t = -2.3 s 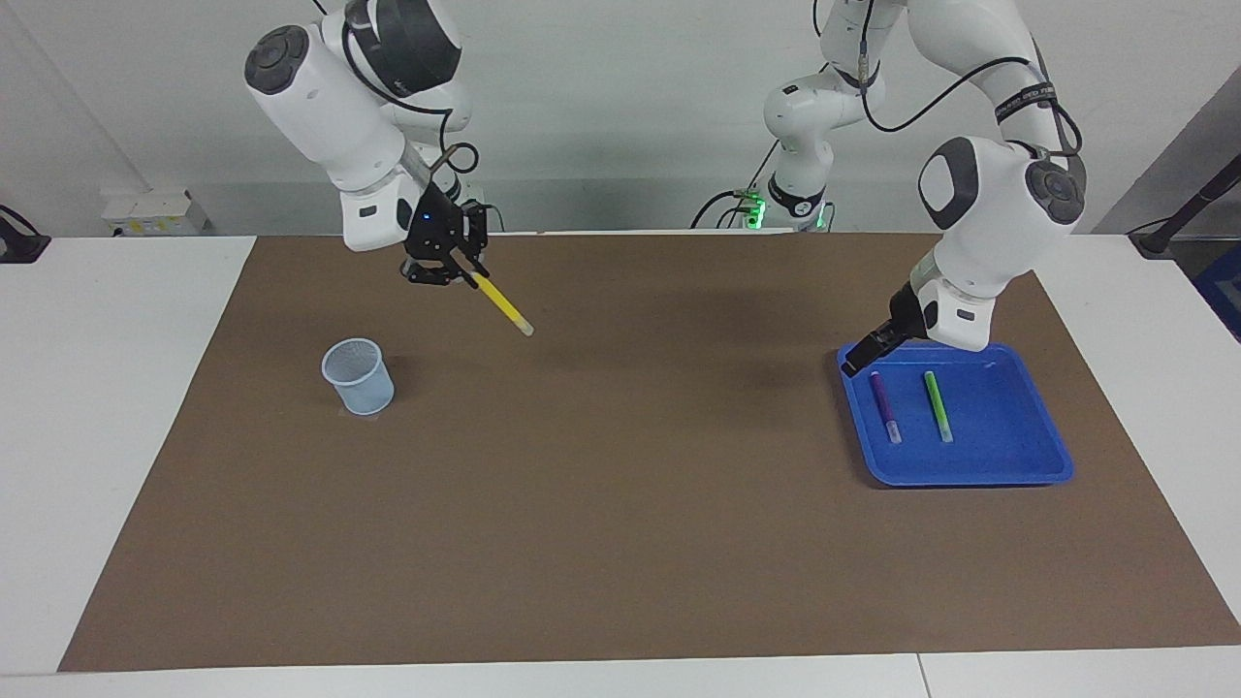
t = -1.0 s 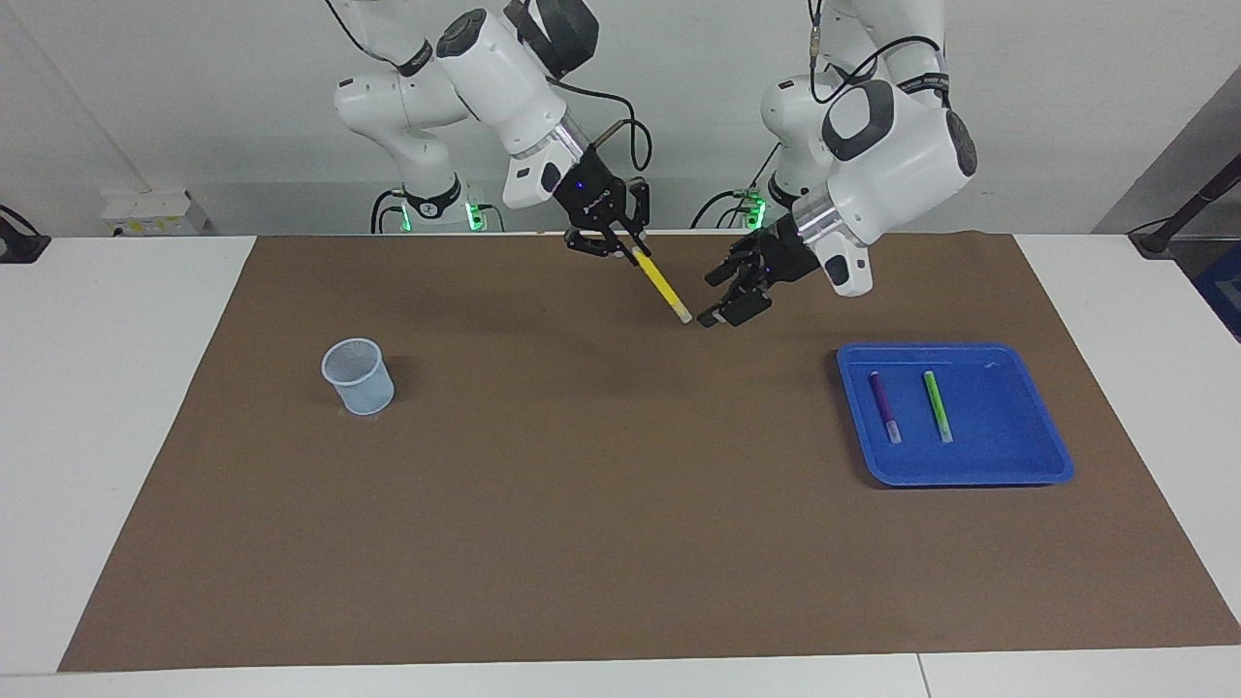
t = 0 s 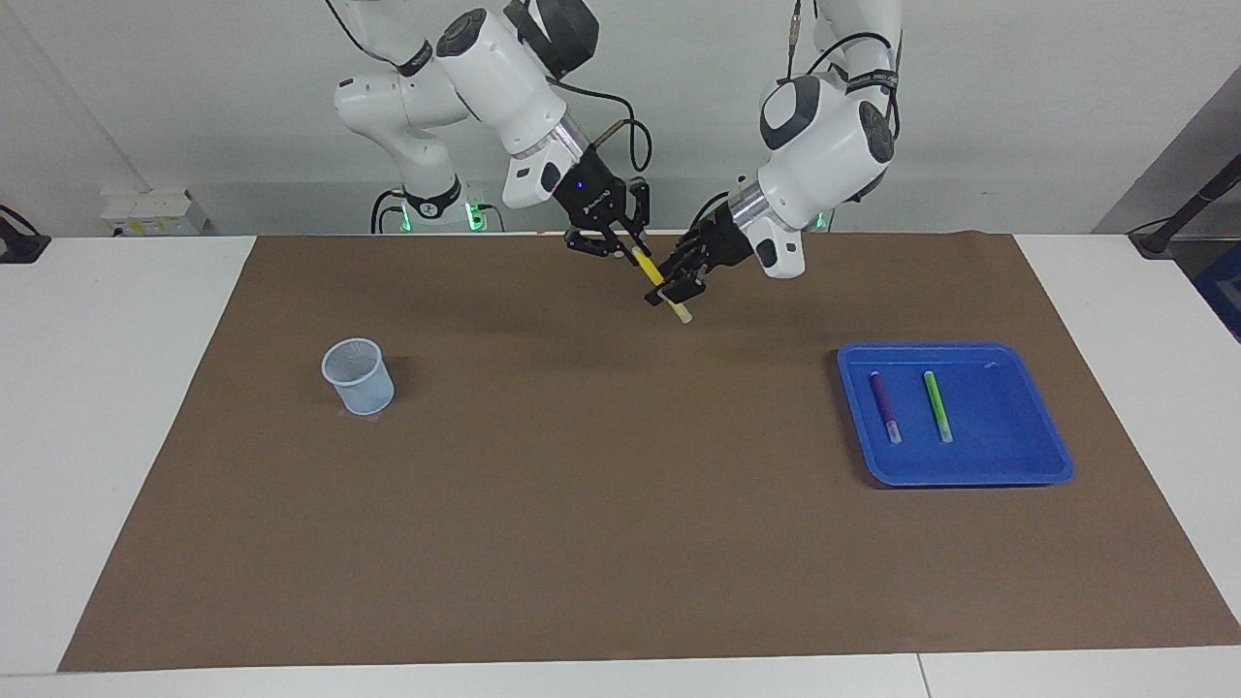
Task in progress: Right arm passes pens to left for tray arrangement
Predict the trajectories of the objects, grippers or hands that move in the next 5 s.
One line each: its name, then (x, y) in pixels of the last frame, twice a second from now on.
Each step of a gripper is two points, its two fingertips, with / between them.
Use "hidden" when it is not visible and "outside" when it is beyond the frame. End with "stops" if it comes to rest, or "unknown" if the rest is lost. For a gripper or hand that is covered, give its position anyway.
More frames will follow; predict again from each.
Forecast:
yellow pen: (661, 285) (661, 280) (661, 279) (684, 274) (752, 281) (927, 292) (979, 324) (988, 359) (986, 391) (983, 405) (983, 409)
robot's left gripper: (650, 302)/(657, 278) (651, 293)/(653, 286) (651, 287)/(653, 279) (681, 285)/(685, 279) (795, 295)/(803, 292) (921, 297)/(931, 295) (970, 326)/(981, 325) (978, 364)/(989, 363) (977, 397)/(987, 396) (976, 410)/(987, 410) (963, 408)/(1010, 408)
robot's right gripper: (638, 262)/(647, 255) (639, 261)/(648, 254) (631, 265)/(655, 247) (583, 277)/(634, 244) (496, 299)/(551, 276) (443, 308)/(502, 291) (368, 330)/(433, 316) (368, 323)/(432, 310) (365, 320)/(429, 310) (353, 315)/(417, 306) (356, 310)/(419, 301)

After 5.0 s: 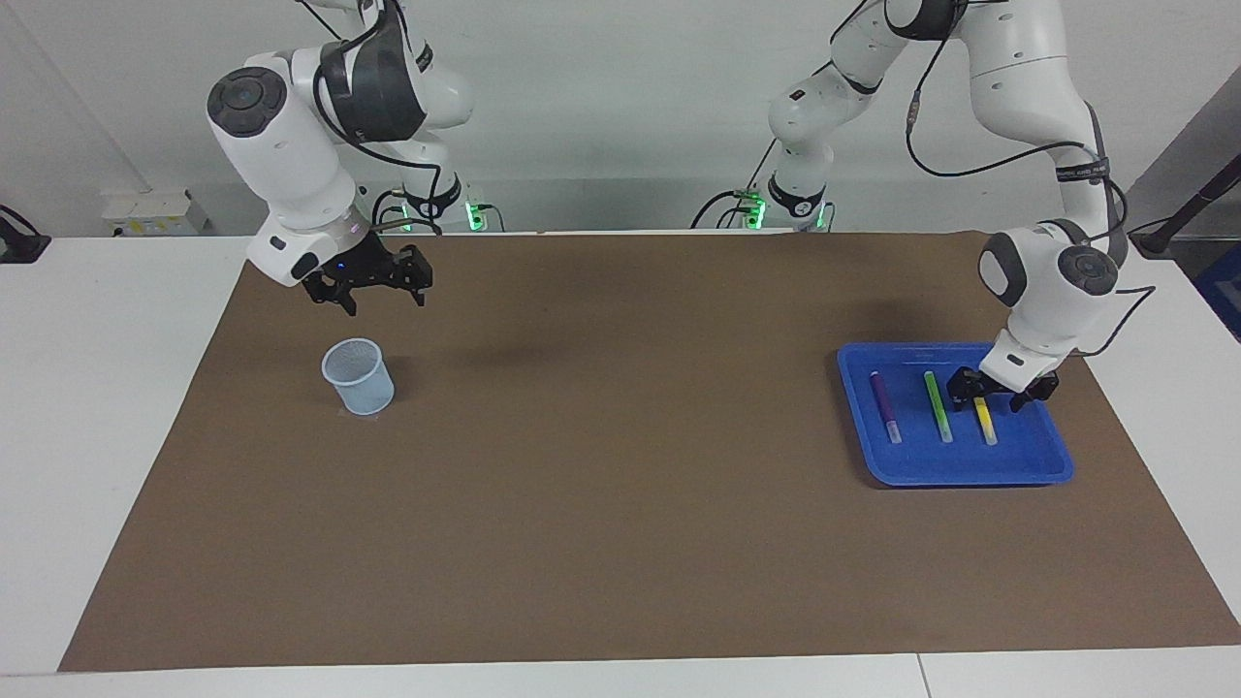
robot's left gripper: (962, 408)/(1011, 408) (968, 407)/(1022, 407) (984, 391)/(1041, 387) (965, 360)/(1021, 348) (941, 324)/(998, 312) (920, 268)/(983, 257) (942, 206)/(1007, 195) (931, 213)/(992, 203) (917, 239)/(976, 229) (920, 246)/(981, 239) (931, 247)/(991, 239)
robot's right gripper: (356, 310)/(419, 301) (348, 311)/(412, 303) (332, 312)/(396, 305) (314, 305)/(381, 300) (304, 293)/(372, 288) stops

